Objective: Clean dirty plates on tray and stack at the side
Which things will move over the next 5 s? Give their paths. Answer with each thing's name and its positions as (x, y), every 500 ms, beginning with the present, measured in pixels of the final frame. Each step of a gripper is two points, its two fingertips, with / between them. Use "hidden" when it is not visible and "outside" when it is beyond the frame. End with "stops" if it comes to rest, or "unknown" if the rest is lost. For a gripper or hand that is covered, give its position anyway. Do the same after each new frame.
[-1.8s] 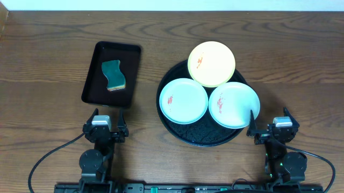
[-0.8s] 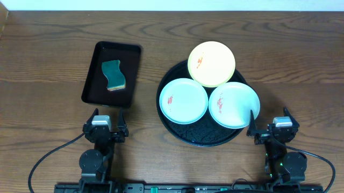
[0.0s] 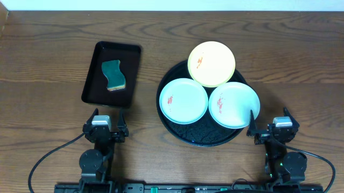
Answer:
robot's left gripper: (98, 110)/(121, 109) (98, 110)/(121, 109) (98, 110)/(121, 109) (98, 110)/(121, 109) (98, 110)/(121, 109) (107, 108)/(128, 111) (117, 107)/(138, 113) (121, 105)/(141, 114) (109, 87)/(132, 91) (133, 86)/(150, 83) (134, 91)/(150, 85)

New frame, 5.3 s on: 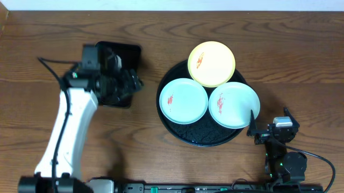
robot's left gripper: (123, 90)/(141, 81) (104, 63)/(123, 56) (102, 74)/(119, 68) (105, 76)/(122, 69) (106, 78)/(123, 72) (110, 78)/(120, 75) (115, 76)/(117, 76) (113, 71)/(118, 68) (108, 79)/(125, 72) (107, 78)/(124, 70) (106, 75)/(124, 67)

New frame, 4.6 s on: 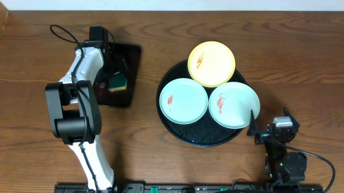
green and yellow sponge: (116, 76) (115, 76) (115, 75) (112, 68) (109, 56) (113, 59) (110, 50) (105, 37) (110, 59) (113, 57) (114, 58)
robot's left gripper: (106, 76)/(124, 69) (106, 76)/(124, 69) (109, 79)/(122, 73) (115, 76)/(117, 75) (106, 54)/(108, 53) (109, 51)/(111, 50) (109, 55)/(111, 54) (101, 36)/(103, 35) (107, 59)/(108, 57) (115, 57)/(115, 55) (114, 59)/(113, 57)

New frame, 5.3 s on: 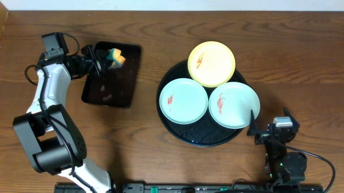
green and yellow sponge: (115, 57) (110, 56) (109, 50) (112, 39) (119, 35) (171, 79) (186, 100) (185, 103) stops
robot's left gripper: (117, 57)/(116, 55) (112, 57)/(111, 54) (106, 65)/(106, 63) (114, 51)/(114, 49) (114, 33)/(114, 31) (170, 80)/(172, 79) (187, 103)/(189, 103) (177, 101)/(190, 98) stops
robot's right gripper: (252, 111)/(283, 108) (252, 111)/(283, 108) (252, 111)/(283, 108) (252, 111)/(283, 108) (252, 111)/(283, 108) (252, 111)/(283, 108) (252, 111)/(283, 108) (252, 111)/(283, 108) (252, 111)/(283, 108) (251, 110)/(282, 107) (244, 127)/(275, 106)

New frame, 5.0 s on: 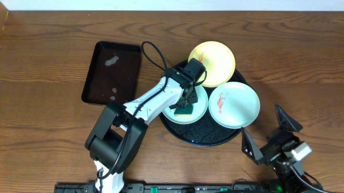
robot's right gripper: (244, 127)/(275, 106) (239, 103)/(268, 87) (220, 89)/(235, 74) (216, 91)/(241, 89) (210, 86)/(233, 82) (201, 89)/(224, 85) (198, 87)/(219, 84) (199, 85)/(217, 83) (198, 87)/(212, 85) (201, 88)/(215, 87) (209, 87)/(220, 87)

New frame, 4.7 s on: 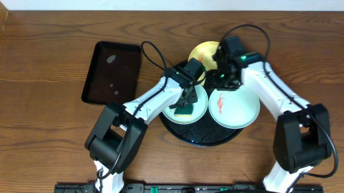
green and yellow sponge: (184, 103) (184, 103) (184, 103) (184, 103) (184, 103) (184, 103) (186, 103) (188, 103) (189, 103) (184, 102) (176, 100)
light blue plate: (234, 105) (234, 105) (234, 106) (234, 107) (233, 109) (233, 112) (233, 112) (233, 112) (233, 112) (232, 112) (232, 114)
robot's left gripper: (176, 101)/(189, 98) (176, 101)/(189, 98) (176, 101)/(189, 98) (176, 101)/(189, 98) (176, 101)/(189, 98) (178, 101)/(188, 98) (181, 102)/(189, 100) (186, 101)/(187, 101) (187, 100)/(189, 100) (179, 100)/(180, 100) (166, 97)/(167, 97)
robot's right gripper: (206, 86)/(220, 86) (206, 86)/(215, 85) (206, 87)/(214, 86) (201, 92)/(209, 91) (204, 92)/(210, 92) (205, 95)/(205, 95) stops

